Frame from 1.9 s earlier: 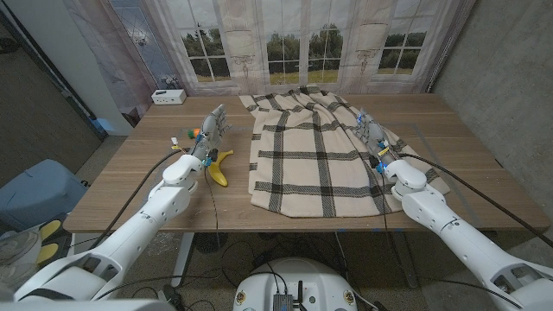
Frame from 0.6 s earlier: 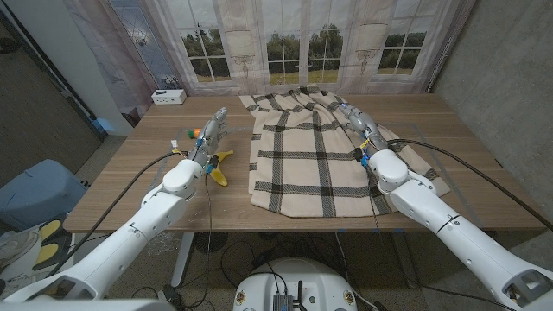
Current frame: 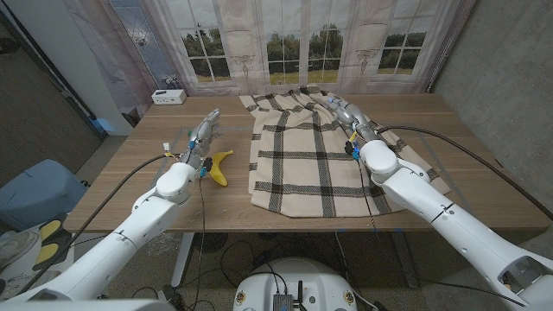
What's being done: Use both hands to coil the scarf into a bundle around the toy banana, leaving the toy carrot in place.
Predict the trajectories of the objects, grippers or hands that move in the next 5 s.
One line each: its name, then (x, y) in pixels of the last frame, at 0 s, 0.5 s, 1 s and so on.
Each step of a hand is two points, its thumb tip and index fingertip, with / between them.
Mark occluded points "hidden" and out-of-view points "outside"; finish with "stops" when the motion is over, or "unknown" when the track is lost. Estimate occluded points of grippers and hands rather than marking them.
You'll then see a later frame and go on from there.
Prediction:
left robot hand: (220, 132)/(219, 110) (214, 134)/(212, 112) (210, 137)/(207, 116) (206, 141)/(202, 119) (203, 144)/(198, 122) (200, 145)/(196, 124) (198, 146)/(194, 125) (197, 147)/(193, 126) (196, 148)/(192, 127) stops
right robot hand: (333, 117)/(328, 98) (316, 105)/(312, 97) (301, 107)/(297, 100) (287, 108)/(282, 103) (272, 111)/(268, 106) (259, 117)/(256, 112) (248, 122)/(244, 116) (238, 127)/(233, 119) (229, 133)/(223, 123) (220, 140)/(212, 130) (216, 146)/(207, 138)

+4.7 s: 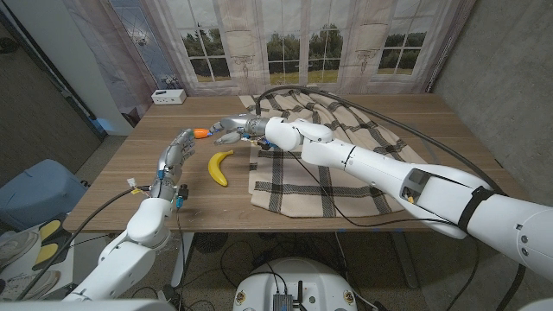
yellow toy banana: (217, 167) (217, 167) (217, 167) (217, 167) (217, 167) (219, 165) (222, 163) (223, 166) (227, 161) (233, 152) (242, 137)
left robot hand: (194, 150)/(191, 130) (194, 152)/(191, 130) (194, 153)/(190, 131) (193, 155)/(189, 133) (193, 156)/(188, 134) (193, 156)/(188, 134) (193, 155)/(188, 133) (196, 153)/(191, 132) (198, 152)/(194, 130) (200, 150)/(197, 128) (204, 147)/(201, 125)
right robot hand: (216, 143)/(208, 134) (216, 149)/(206, 141) (216, 155)/(204, 147) (218, 159)/(203, 153) (221, 163)/(202, 159) (224, 164)/(205, 163) (226, 164)/(211, 166) (230, 166)/(217, 159) (235, 162)/(223, 151) (240, 155)/(230, 142) (249, 139)/(241, 126)

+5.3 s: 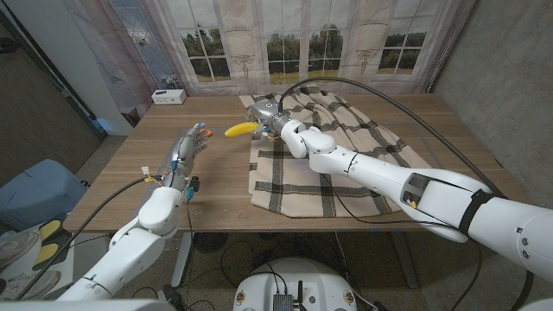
yellow toy banana: (248, 130) (260, 120) (273, 115) (287, 114) (301, 117) (313, 122) (323, 126) (326, 132) (327, 138) stops
left robot hand: (206, 146)/(204, 124) (209, 145)/(207, 124) (211, 145)/(209, 124) (212, 145)/(210, 123) (213, 145)/(212, 122) (214, 144)/(213, 122) (216, 143)/(215, 121) (217, 142)/(217, 120) (220, 141)/(221, 121) (227, 141)/(228, 125) (239, 143)/(236, 132)
right robot hand: (255, 132)/(248, 118) (268, 124)/(261, 110) (280, 120)/(276, 107) (292, 119)/(291, 106) (306, 124)/(305, 109) (317, 128)/(319, 114) (325, 132)/(330, 118) (326, 132)/(333, 121) (331, 133)/(336, 124) (341, 137)/(344, 126) (349, 145)/(352, 130)

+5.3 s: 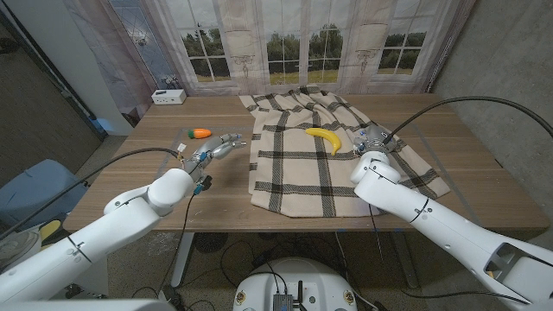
left robot hand: (245, 143)/(240, 136) (248, 151)/(245, 139) (256, 159)/(253, 143) (264, 165)/(259, 145) (267, 168)/(262, 147) (270, 170)/(264, 149) (270, 170)/(264, 149) (270, 169)/(264, 148) (270, 168)/(264, 148) (270, 169)/(265, 149) (271, 175)/(268, 157)
right robot hand: (354, 149)/(357, 133) (360, 156)/(364, 145) (366, 165)/(371, 155) (380, 174)/(387, 163) (405, 180)/(420, 168) (429, 187)/(452, 173) (436, 192)/(457, 183) (438, 197)/(458, 193) (433, 190)/(448, 187) (426, 180)/(437, 177) (420, 167)/(433, 164)

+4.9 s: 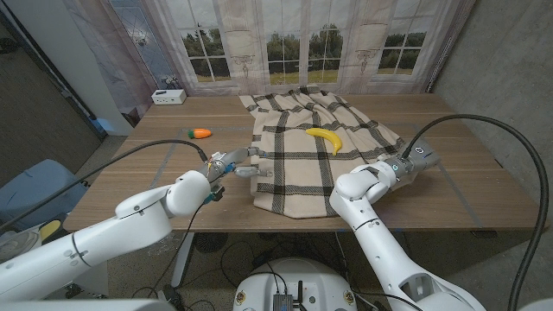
yellow toy banana: (327, 138) (327, 138) (327, 138) (327, 138) (327, 138) (327, 138) (323, 139) (319, 141) (319, 144) (318, 149) (316, 153)
left robot hand: (270, 173)/(267, 155) (273, 185)/(271, 165) (273, 196)/(275, 175) (274, 206)/(279, 184) (272, 202)/(282, 188) (270, 195)/(279, 185) (263, 190)/(270, 181) (259, 190)/(266, 180) (265, 189)/(276, 179) (271, 188)/(286, 178) (268, 192)/(286, 181)
right robot hand: (421, 168)/(434, 165) (415, 163)/(428, 160) (414, 160)/(427, 156) (414, 159)/(428, 155) (414, 159)/(428, 155) (415, 161)/(429, 156) (419, 163)/(432, 159) (426, 166)/(441, 161) (435, 165)/(452, 163) (444, 162)/(462, 166) (441, 155)/(458, 160)

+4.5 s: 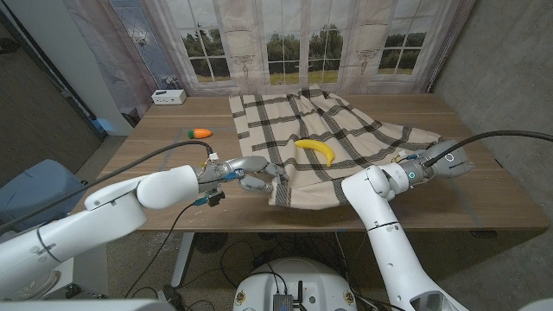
yellow toy banana: (318, 149) (316, 153) (313, 157) (312, 158) hidden hidden hidden hidden hidden hidden hidden
beige plaid scarf: (322, 149) (318, 149) (314, 146) (309, 141) (306, 138) (303, 135) (300, 132) (298, 129) (295, 127) (293, 124) (291, 122)
left robot hand: (271, 188)/(286, 178) (268, 192)/(286, 181) (261, 189)/(280, 176) (247, 174)/(261, 159) (234, 159)/(243, 143) (228, 145)/(235, 130) (225, 132)/(230, 119) (223, 120)/(226, 109) (219, 113)/(220, 103) (215, 109)/(214, 100) (212, 108)/(211, 98)
right robot hand: (444, 162)/(462, 166) (441, 155)/(458, 160) (436, 143)/(452, 147) (428, 125)/(443, 125) (420, 111)/(435, 108) (411, 100)/(425, 95) (400, 92)/(414, 86) (390, 84)/(402, 78) (380, 76)/(392, 70) (372, 70)/(384, 64) (366, 65)/(378, 59)

